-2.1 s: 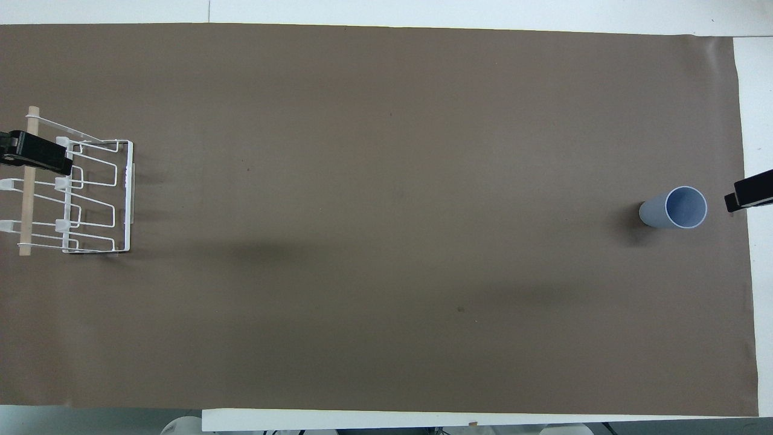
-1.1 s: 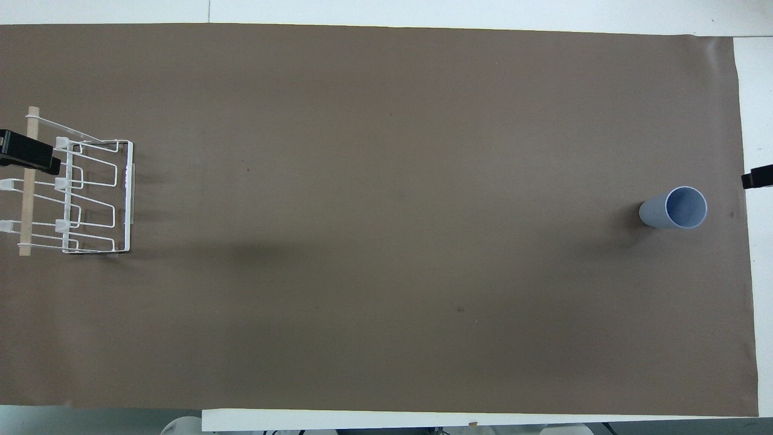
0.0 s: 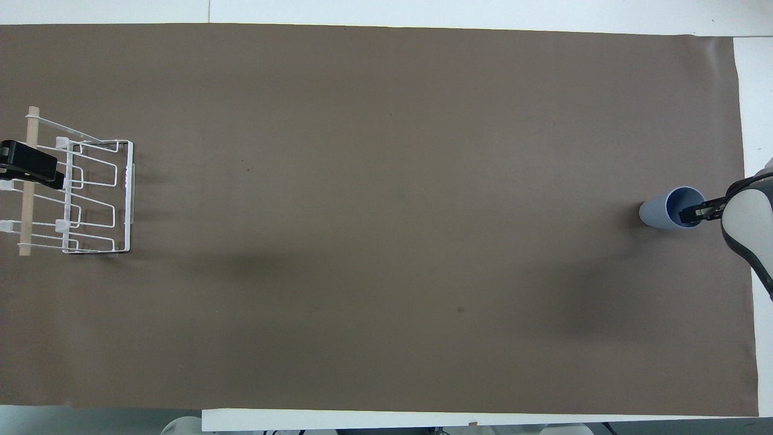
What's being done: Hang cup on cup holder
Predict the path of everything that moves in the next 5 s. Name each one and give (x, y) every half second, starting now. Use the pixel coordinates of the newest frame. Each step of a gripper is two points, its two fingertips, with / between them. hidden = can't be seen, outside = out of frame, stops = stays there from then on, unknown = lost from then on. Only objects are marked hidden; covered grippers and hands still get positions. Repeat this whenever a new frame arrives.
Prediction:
light blue cup: (674, 208) (662, 213) (590, 215) (482, 210) (372, 201) (354, 197) (354, 196) (354, 196) (355, 198) (321, 199) (243, 192)
robot's left gripper: (53, 180)/outside (59, 187)/outside (106, 162)/(51, 201) (186, 145)/(155, 206) (276, 142)/(265, 213) (318, 170)/(314, 237) (340, 168)/(338, 234) (351, 166)/(349, 225) (355, 174)/(351, 219) (327, 175)/(323, 219) (197, 173)/(189, 214)
robot's right gripper: (701, 213)/(681, 217) (691, 216)/(689, 217) (610, 219)/(609, 219) (482, 219)/(481, 218) (381, 208)/(380, 207) (369, 207)/(367, 206) (370, 205)/(368, 204) (370, 205)/(369, 204) (371, 206)/(369, 205) (407, 186)/(391, 173) (616, 159)/(583, 148)

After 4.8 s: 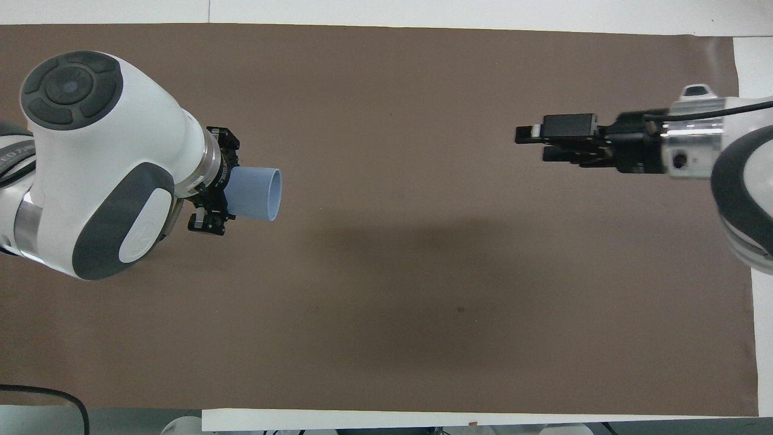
light blue cup: (243, 192) hidden (26, 130) (24, 121) (33, 122) (31, 125) (35, 126) hidden (88, 152) hidden (88, 152)
robot's left gripper: (237, 172)/(231, 213) (112, 153)/(101, 195) (28, 109)/(7, 151) (12, 100)/outside (18, 102)/(4, 142) (15, 104)/(3, 144) (17, 104)/(6, 143) (29, 105)/(16, 146) (30, 93)/(19, 145) (32, 97)/(18, 147) (3, 114)/outside
robot's right gripper: (540, 155)/(515, 138) (753, 168)/(699, 166) outside/(760, 195) outside/(739, 209) stops

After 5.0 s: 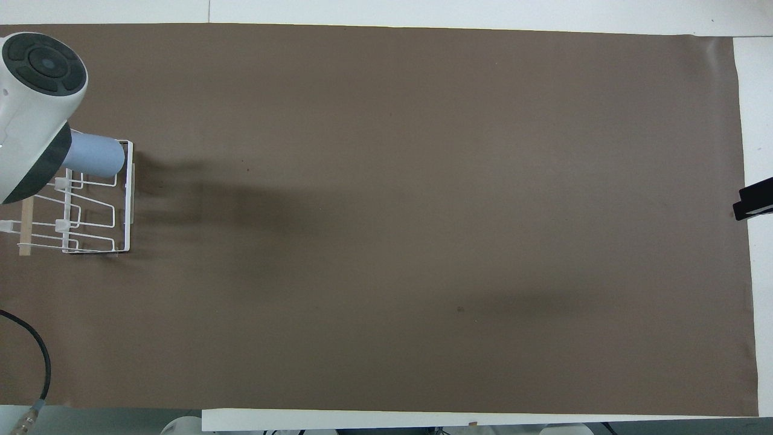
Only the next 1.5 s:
robot's left gripper: (6, 117)/outside (32, 149)/outside (56, 189)/outside (42, 176)/outside

